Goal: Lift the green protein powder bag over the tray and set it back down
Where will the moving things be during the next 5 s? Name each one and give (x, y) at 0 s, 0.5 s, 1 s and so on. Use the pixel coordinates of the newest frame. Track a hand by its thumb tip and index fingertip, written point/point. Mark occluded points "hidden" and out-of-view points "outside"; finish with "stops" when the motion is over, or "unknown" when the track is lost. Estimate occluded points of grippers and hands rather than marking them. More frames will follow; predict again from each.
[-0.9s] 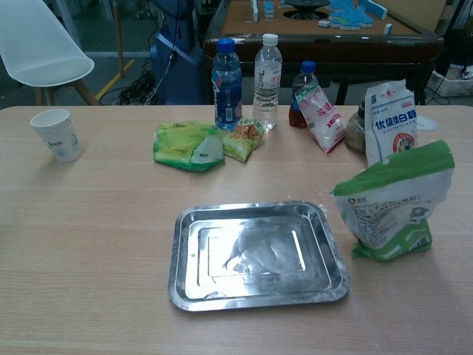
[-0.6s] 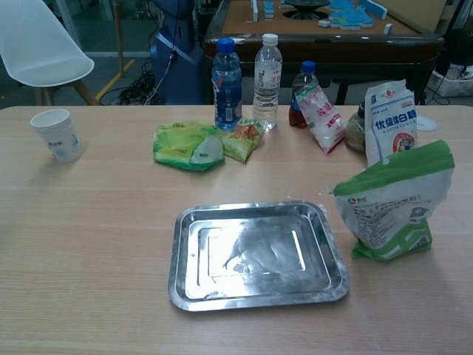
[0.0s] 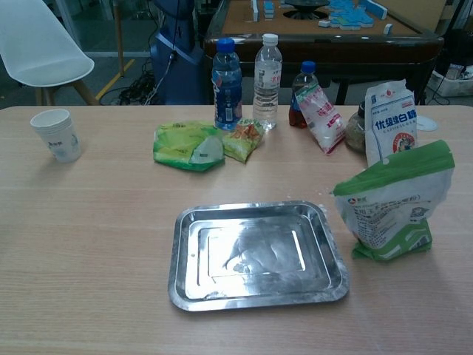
green and white powder bag: (395, 200) (395, 200) (395, 200) (392, 203) (399, 209) (386, 196) (367, 184) (350, 191) (340, 201) (341, 212) (350, 195)
grey and black robot hand: outside (466, 234)/(446, 177) (427, 249)/(420, 189) (412, 251)/(405, 201) (395, 240)/(399, 210) (398, 221)/(391, 196) (386, 211)/(377, 182) (371, 211)/(357, 184) (360, 214)/(344, 191) (359, 221)/(344, 198) (368, 209)/(353, 189)

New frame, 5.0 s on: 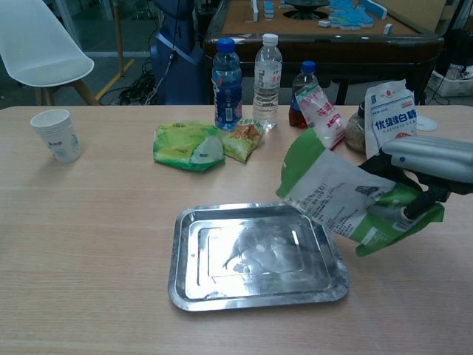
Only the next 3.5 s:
green and white powder bag: (350, 195) (358, 181) (356, 189) (378, 210) (394, 216) (401, 219) stops
grey and black robot hand: (368, 209)/(353, 189) (372, 202)/(365, 180) (367, 214)/(362, 192) (381, 236)/(382, 209) (411, 250)/(416, 200) (454, 258)/(446, 198) outside outside

